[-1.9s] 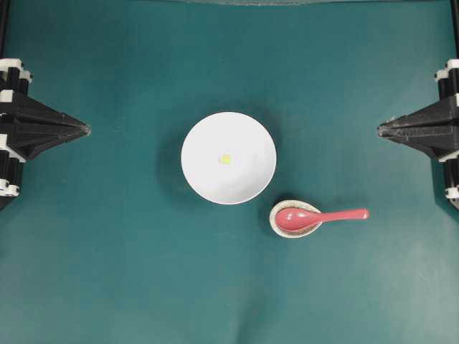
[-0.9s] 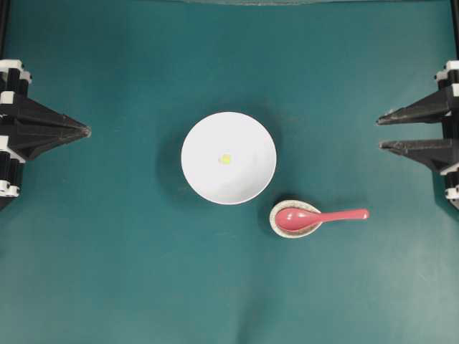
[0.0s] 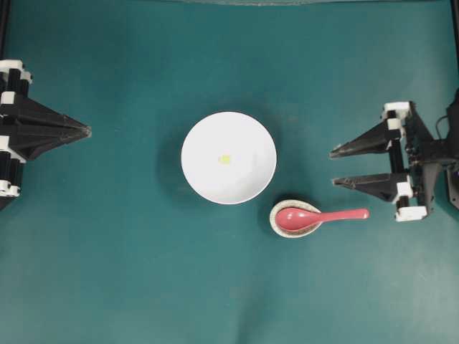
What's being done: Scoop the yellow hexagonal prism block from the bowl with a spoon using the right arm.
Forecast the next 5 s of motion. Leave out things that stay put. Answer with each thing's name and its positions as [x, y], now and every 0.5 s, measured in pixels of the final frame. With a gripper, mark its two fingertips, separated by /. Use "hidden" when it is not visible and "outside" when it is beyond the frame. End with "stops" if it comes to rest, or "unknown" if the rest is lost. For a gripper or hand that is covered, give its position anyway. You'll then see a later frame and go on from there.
red spoon: [316, 217] [316, 217] [316, 217] [316, 217] [316, 217] [316, 217] [317, 215] [315, 207] [303, 180] [289, 154] [269, 153]
robot's right gripper: [342, 191]/[337, 144] [335, 222]/[328, 179] [328, 236]/[325, 195] [335, 234]/[332, 195] [335, 234]/[332, 196] [336, 230]/[334, 199] [337, 225]/[336, 201] [340, 220]/[337, 193] [328, 200]/[325, 172] [307, 162]/[309, 136] [287, 159]/[288, 133]

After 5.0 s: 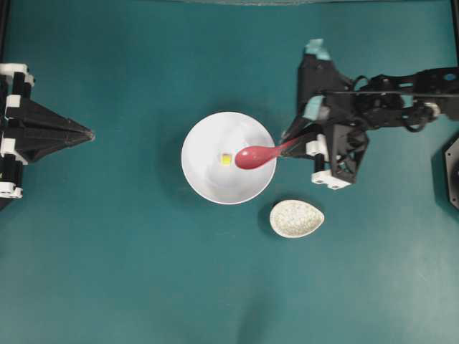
red spoon: [268, 153] [260, 153] [259, 153] [255, 154] [243, 151] [231, 150] [237, 150] [242, 150] [252, 156] [259, 162] [255, 161]
yellow hexagonal block: [226, 159] [226, 159] [226, 159] [225, 159] [212, 160] [206, 170] [215, 168] [224, 166] stops
robot's right gripper: [285, 159]/[286, 134] [274, 158]/[274, 133] [273, 159]/[274, 135] [269, 159]/[270, 135] [255, 156]/[257, 132] [243, 156]/[244, 132] [234, 148]/[235, 123] [254, 154]/[256, 129] [271, 164]/[275, 140] [276, 169]/[280, 146] [273, 168]/[277, 145]

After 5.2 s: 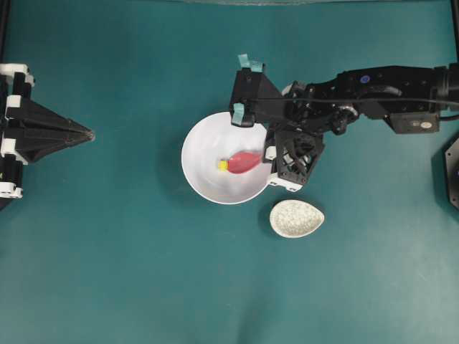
red spoon: [252, 161] [238, 161] [224, 157] [225, 151] [245, 150] [262, 148] [267, 149] [262, 153] [256, 156] [242, 157] [228, 155]
yellow hexagonal block: [222, 166] [216, 163] [229, 160] [229, 160] hidden [229, 160] [229, 160] [229, 160] [228, 160] [216, 159] [203, 156]
robot's right gripper: [267, 169]/[271, 147] [250, 168]/[254, 145] [236, 164]/[240, 141] [239, 157]/[242, 133] [260, 155]/[263, 129] [277, 154]/[280, 129] [285, 154]/[290, 129] [272, 159]/[276, 135] [265, 161]/[269, 137] [250, 163]/[255, 139] [233, 159]/[237, 135]

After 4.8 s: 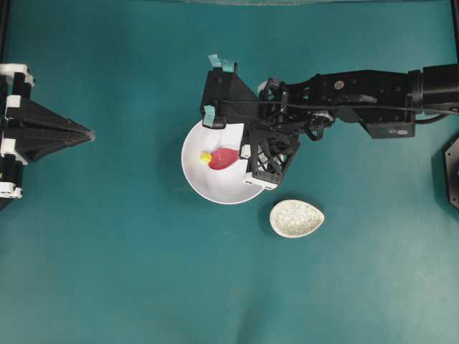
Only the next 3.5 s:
red spoon: [231, 156] [223, 154] [219, 153] [221, 151] [225, 148] [228, 138] [234, 133] [239, 128]
yellow hexagonal block: [206, 157] [199, 155] [194, 154] [196, 153] [198, 151] [197, 139] [202, 133] [208, 127]
robot's right gripper: [240, 161]/[245, 138] [228, 157]/[232, 133] [226, 157]/[231, 133] [229, 156]/[234, 132] [234, 156]/[239, 132] [241, 149]/[246, 124] [256, 143]/[259, 115] [263, 141]/[265, 112]

